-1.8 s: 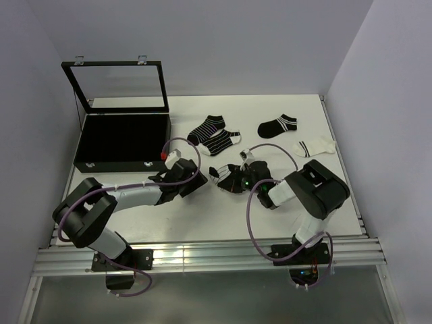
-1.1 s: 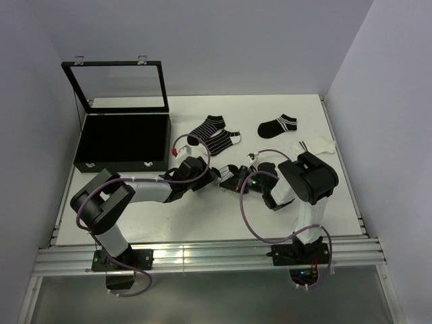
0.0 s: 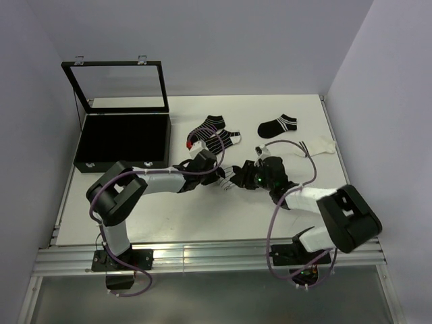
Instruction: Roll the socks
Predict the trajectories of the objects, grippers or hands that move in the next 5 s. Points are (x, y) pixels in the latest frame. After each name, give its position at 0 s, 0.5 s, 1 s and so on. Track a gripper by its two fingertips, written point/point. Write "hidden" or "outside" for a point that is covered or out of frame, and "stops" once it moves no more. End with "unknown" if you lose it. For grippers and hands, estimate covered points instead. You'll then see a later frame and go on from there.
white striped sock with black toe: (228, 178) (225, 178) (223, 178) (221, 178) stops
robot's left gripper: (218, 176)/(218, 176) (216, 177)/(216, 177) (215, 178)/(215, 178) (214, 177)/(214, 177) (214, 177)/(215, 177) (214, 177)/(215, 177) (212, 175)/(213, 175) (201, 185)/(213, 176) (200, 186)/(212, 177) (204, 182)/(213, 176) (209, 178)/(210, 177)
robot's right gripper: (230, 179)/(235, 179) (224, 184)/(229, 181) (216, 185)/(222, 181) (213, 186)/(219, 183) (216, 188)/(222, 184) (214, 187)/(220, 184) (215, 182)/(215, 182) (215, 182)/(215, 182) (216, 185)/(216, 185) stops

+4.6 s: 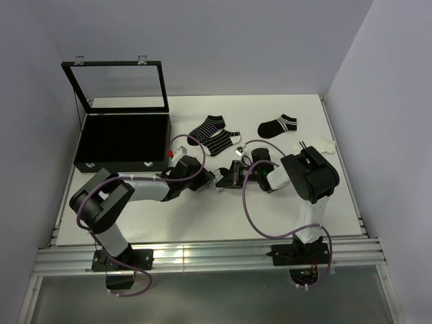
white striped sock with black toe: (219, 179) (219, 180) (218, 180) (217, 181) (216, 180) (215, 180) stops
robot's left gripper: (205, 181)/(212, 176) (211, 177)/(211, 177) (208, 178)/(208, 178) (208, 178)/(209, 178) (208, 179)/(209, 178) (208, 178)/(209, 178) (197, 184)/(206, 179) (192, 186)/(204, 178) (196, 187)/(206, 180) (201, 184)/(204, 181) (205, 181)/(205, 180)
robot's right gripper: (217, 185)/(217, 185) (219, 183)/(221, 183) (219, 185)/(226, 181) (213, 192)/(221, 185) (209, 193)/(217, 186) (214, 187)/(214, 187) (213, 188)/(214, 188) (210, 190)/(211, 189) (210, 190)/(210, 190) (210, 190)/(211, 190) (215, 182)/(220, 181)

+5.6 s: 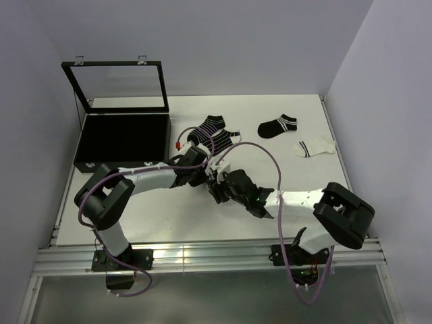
robot's left gripper: (207, 180)/(207, 180) (207, 180)/(208, 180) (207, 180)/(208, 180) (203, 181)/(208, 179) (190, 185)/(202, 177) (191, 184)/(201, 177) (193, 184)/(202, 178) (198, 181)/(200, 179) (202, 180)/(204, 178) stops
robot's right gripper: (209, 190)/(218, 183) (209, 191)/(217, 183) (209, 190)/(214, 185) (211, 188)/(212, 187) (208, 189)/(209, 188) (207, 189)/(208, 189) (207, 189)/(208, 189) (207, 189)/(208, 189) (212, 184)/(219, 180) (208, 186)/(216, 179) (208, 190)/(215, 183)

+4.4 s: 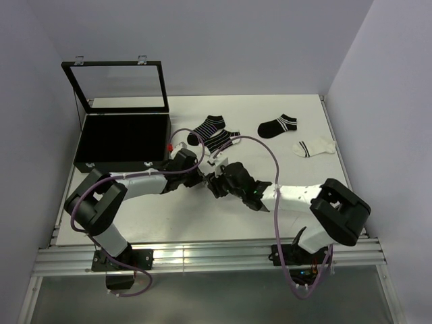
white striped sock with black toe: (209, 182) (208, 183) (207, 183) (206, 184) (207, 185) (207, 185) (209, 185) (209, 185) (205, 185) (202, 185) (201, 185)
robot's left gripper: (202, 180)/(205, 178) (203, 180)/(206, 178) (202, 179)/(205, 178) (189, 182)/(201, 174) (189, 184)/(200, 176) (193, 185)/(202, 179) (201, 182)/(205, 179) (202, 181)/(206, 178) (201, 181)/(205, 179) stops
robot's right gripper: (208, 186)/(216, 179) (208, 190)/(215, 182) (211, 186)/(211, 186) (206, 187)/(208, 186) (204, 190)/(206, 189) (204, 190)/(206, 190) (208, 189)/(211, 188) (205, 187)/(214, 180) (205, 192)/(214, 184) (204, 192)/(211, 184) (206, 187)/(207, 186)

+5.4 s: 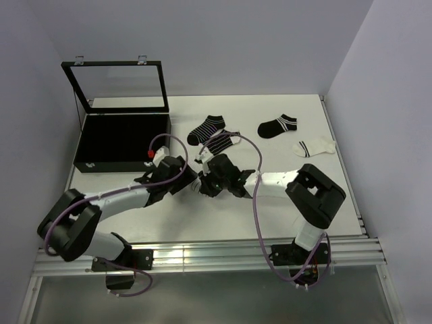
white striped sock with black toe: (199, 187) (197, 189) (198, 190) (199, 191) (200, 192) (201, 191) (203, 189) (205, 187) (207, 185) (184, 170) (138, 147)
robot's left gripper: (184, 183)/(197, 174) (176, 191)/(188, 181) (187, 191)/(197, 181) (190, 190)/(198, 180) (191, 190)/(199, 181) (193, 189)/(201, 179) (197, 185)/(206, 176) (200, 182)/(205, 179) (204, 179)/(209, 176) (185, 173)/(190, 170) (122, 132)/(127, 129)
robot's right gripper: (202, 190)/(203, 190) (199, 192)/(200, 191) (198, 192)/(199, 192) (199, 192)/(200, 192) (199, 192)/(200, 192) (200, 191)/(201, 192) (203, 189)/(203, 189) (204, 186)/(205, 187) (214, 186)/(223, 189) (240, 169)/(259, 166) (255, 157)/(277, 155)

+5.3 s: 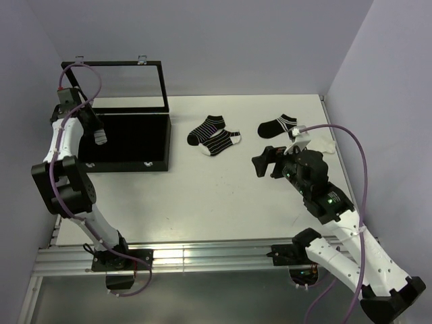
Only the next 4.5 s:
robot's left gripper: (96, 130)/(101, 127) (91, 135)/(96, 131) (89, 136)/(93, 132) (85, 131)/(89, 127) (91, 137)/(95, 133) (89, 137)/(93, 133) (87, 137)/(91, 133) (89, 138)/(93, 133) (91, 140)/(95, 136) (91, 145)/(95, 141)

